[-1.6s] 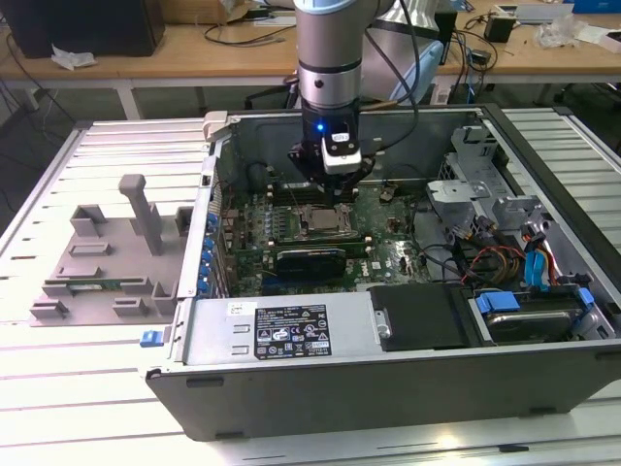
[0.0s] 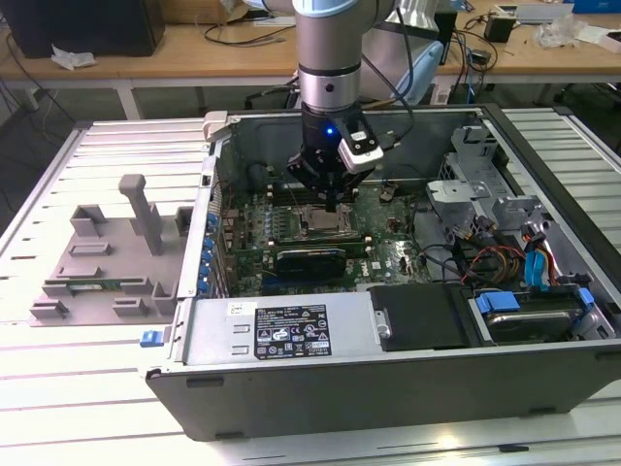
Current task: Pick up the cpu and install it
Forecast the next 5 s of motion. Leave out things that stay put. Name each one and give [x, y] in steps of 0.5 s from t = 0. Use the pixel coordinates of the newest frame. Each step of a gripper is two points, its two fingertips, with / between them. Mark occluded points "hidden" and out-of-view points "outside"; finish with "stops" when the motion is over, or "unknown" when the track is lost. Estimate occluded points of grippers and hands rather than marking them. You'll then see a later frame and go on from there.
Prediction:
gripper: [332, 210]/[331, 210] [330, 213]/[330, 213] [329, 215]/[329, 215] [322, 216]/[322, 216] [315, 218]/[315, 218] [310, 220]/[310, 220] stops

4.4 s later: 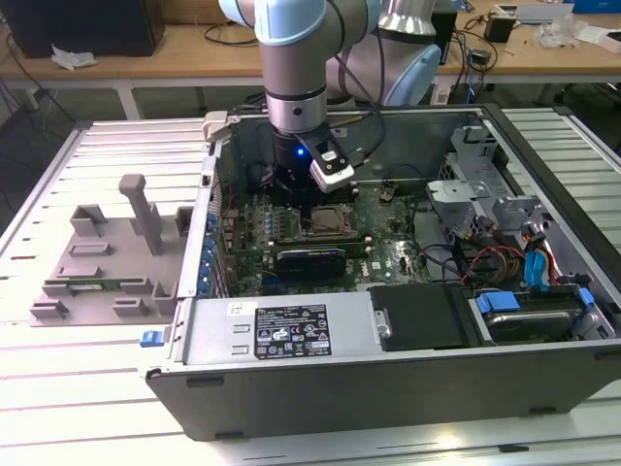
gripper: [307, 224]/[307, 224] [307, 224]/[307, 224] [308, 222]/[307, 222] [308, 217]/[307, 217] [308, 209]/[307, 209] [313, 209]/[312, 209] [327, 208]/[327, 208] [329, 206]/[328, 206] [329, 201]/[329, 201] stops

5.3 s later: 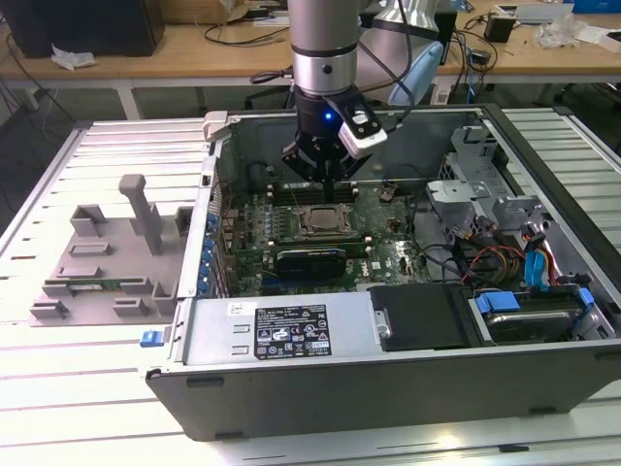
gripper: [329, 200]/[329, 200] [329, 198]/[329, 198] [330, 196]/[329, 196] [330, 193]/[329, 193] [330, 190]/[330, 190] [320, 190]/[320, 190] [304, 191]/[304, 191] [293, 191]/[293, 191] [281, 187]/[280, 187] [278, 187]/[278, 187] [278, 182]/[278, 182]

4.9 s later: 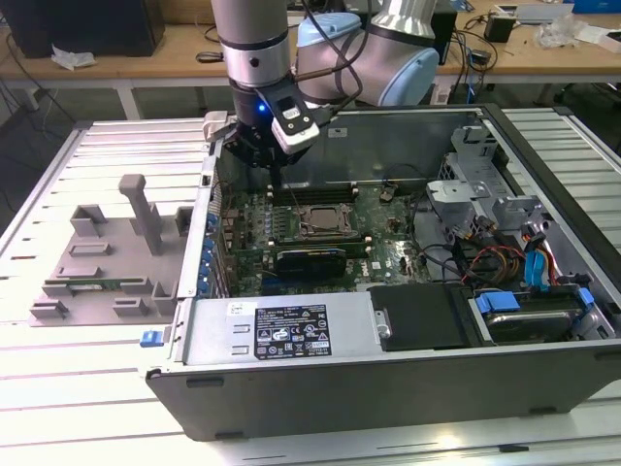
thin metal socket lever: [294, 196] [294, 196] [297, 196] [303, 196] [310, 196] [316, 196] stops
gripper: [278, 182]/[278, 182] [278, 180]/[278, 180] [278, 177]/[277, 177] [278, 179]/[278, 179] [287, 179]/[287, 179] [312, 179]/[312, 179] [315, 179]/[315, 179] [316, 184]/[316, 184] [318, 187]/[317, 187] [319, 189]/[319, 189] [320, 192]/[320, 192]

